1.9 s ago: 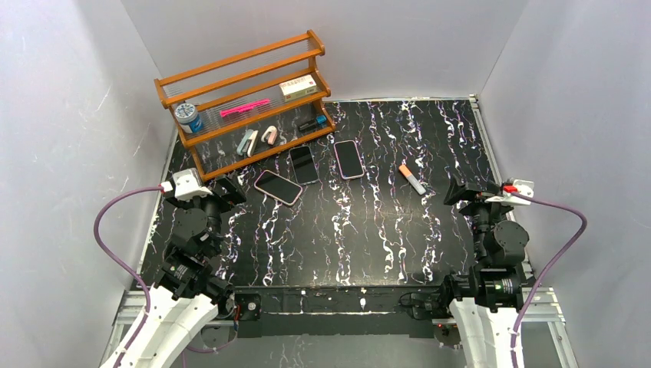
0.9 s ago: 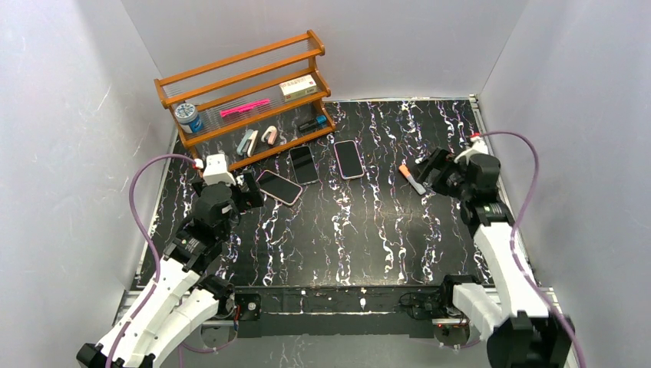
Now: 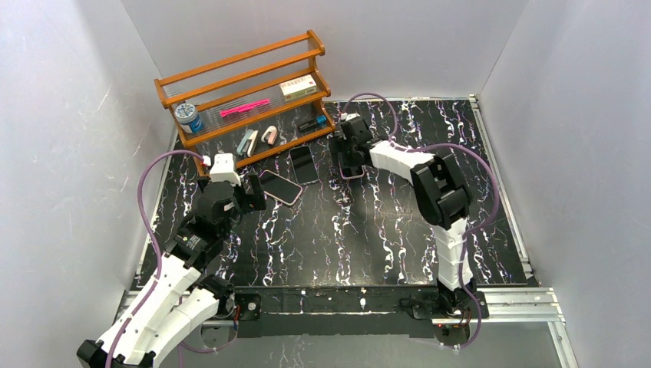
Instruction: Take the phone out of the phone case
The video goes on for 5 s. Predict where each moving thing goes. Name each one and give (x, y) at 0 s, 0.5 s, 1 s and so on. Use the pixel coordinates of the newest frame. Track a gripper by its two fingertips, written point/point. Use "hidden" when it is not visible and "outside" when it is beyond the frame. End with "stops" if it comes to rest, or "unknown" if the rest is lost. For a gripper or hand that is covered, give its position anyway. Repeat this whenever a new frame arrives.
dark smartphone: (348, 160) (349, 159) (349, 160) (354, 183) (351, 206) (342, 207) (333, 203) (329, 200) (316, 174) (312, 164) (313, 164)
pink phone case: (348, 160) (349, 159) (349, 160) (354, 183) (351, 206) (342, 207) (333, 203) (329, 200) (316, 174) (312, 164) (313, 164)
left gripper: (264, 207)/(256, 179) (266, 207)/(258, 179) (276, 207)/(270, 177) (291, 201)/(284, 171) (306, 195)/(296, 166) (317, 195)/(308, 172) (327, 195)/(320, 181) (324, 196)/(319, 187) (306, 173)/(308, 165) (300, 164)/(304, 157) (302, 164)/(306, 157)
right gripper: (340, 165)/(335, 142) (341, 164)/(335, 141) (341, 165)/(335, 141) (349, 190)/(343, 163) (346, 212)/(342, 188) (341, 216)/(335, 198) (336, 216)/(327, 204) (337, 216)/(327, 204) (332, 203)/(336, 197) (328, 199)/(335, 191) (325, 196)/(334, 188)

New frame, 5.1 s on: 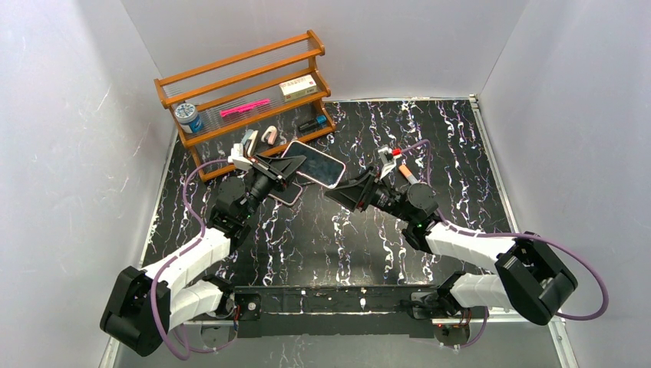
dark smartphone: (313, 165) (314, 163) (315, 162) (316, 161) (312, 165) (313, 180) (316, 185) stops
pink phone case: (313, 165) (314, 163) (315, 162) (316, 161) (312, 165) (313, 180) (316, 185) stops
left gripper: (302, 164)/(306, 157) (303, 162)/(307, 154) (304, 160)/(308, 152) (305, 157)/(310, 150) (307, 159)/(312, 153) (310, 173)/(314, 169) (313, 178)/(318, 175) stops
right gripper: (324, 194)/(335, 187) (324, 194)/(334, 187) (324, 193)/(332, 187) (326, 197)/(334, 188) (332, 210)/(340, 187) (331, 216)/(334, 193) (331, 216)/(335, 200) (330, 216)/(335, 201) stops

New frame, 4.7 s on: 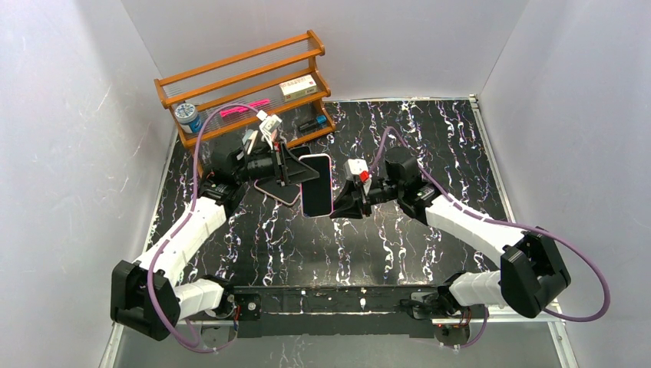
right gripper: (330, 217)/(334, 205) (329, 217)/(334, 205) (330, 219)/(336, 206) (332, 217)/(337, 206) (331, 218)/(337, 205) (329, 215)/(336, 202) (329, 213)/(335, 201) (327, 212)/(333, 199) (327, 208)/(332, 196) (336, 199)/(335, 188) (333, 208)/(333, 195)

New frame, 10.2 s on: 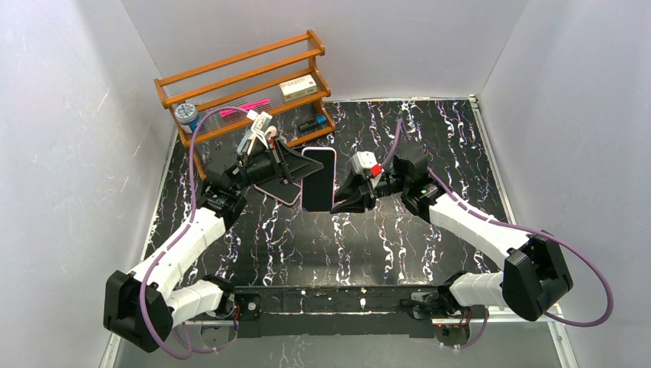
dark smartphone: (318, 180) (316, 176) (314, 174) (312, 170) (315, 171) (320, 176) (325, 173) (329, 175) (335, 181) (339, 188) (339, 187)
pink phone case: (318, 180) (316, 176) (314, 174) (312, 170) (315, 171) (320, 176) (325, 173) (329, 175) (335, 182) (340, 188) (341, 186)
left gripper: (318, 170)/(323, 166) (316, 166)/(321, 162) (315, 163)/(320, 159) (312, 159)/(317, 154) (313, 159)/(317, 154) (318, 165)/(322, 160) (323, 163)/(327, 157) (329, 168)/(334, 162) (324, 174)/(328, 160) (335, 212)/(345, 187) (344, 211)/(335, 180)
right gripper: (331, 211)/(335, 196) (329, 208)/(333, 195) (327, 206)/(332, 194) (325, 202)/(330, 192) (334, 196)/(333, 184) (340, 193)/(338, 178) (342, 190)/(340, 177) (345, 191)/(343, 181) (348, 194)/(347, 186) (350, 198)/(351, 187) (352, 199)/(353, 188)

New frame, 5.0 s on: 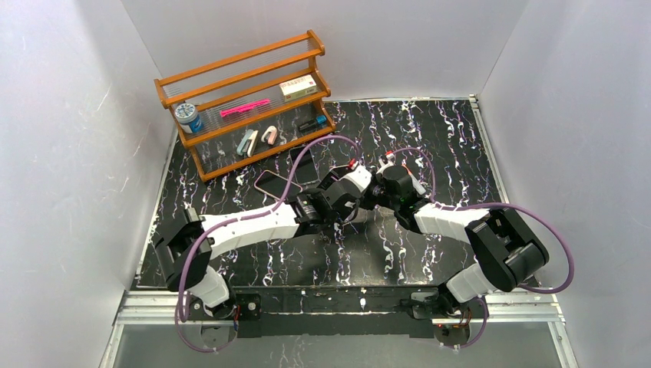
pink phone case: (341, 186) (346, 188) (347, 178) (378, 172) (378, 176) (376, 177) (375, 179) (372, 175) (367, 174) stops
left gripper: (345, 210)/(334, 179) (353, 208)/(340, 185) (345, 200)/(335, 189) (348, 188)/(340, 179) (350, 186)/(342, 179) (352, 186)/(343, 180) (348, 180)/(341, 165) (335, 168)/(331, 148) (322, 162)/(317, 137) (316, 165)/(310, 140) (313, 166)/(310, 142)
right gripper: (352, 199)/(353, 188) (354, 199)/(355, 188) (360, 186)/(361, 178) (382, 181)/(382, 175) (390, 186)/(390, 180) (390, 186)/(391, 179) (386, 184)/(388, 178) (376, 182)/(377, 178) (371, 181)/(369, 177) (369, 182)/(367, 176) (372, 184)/(378, 161)

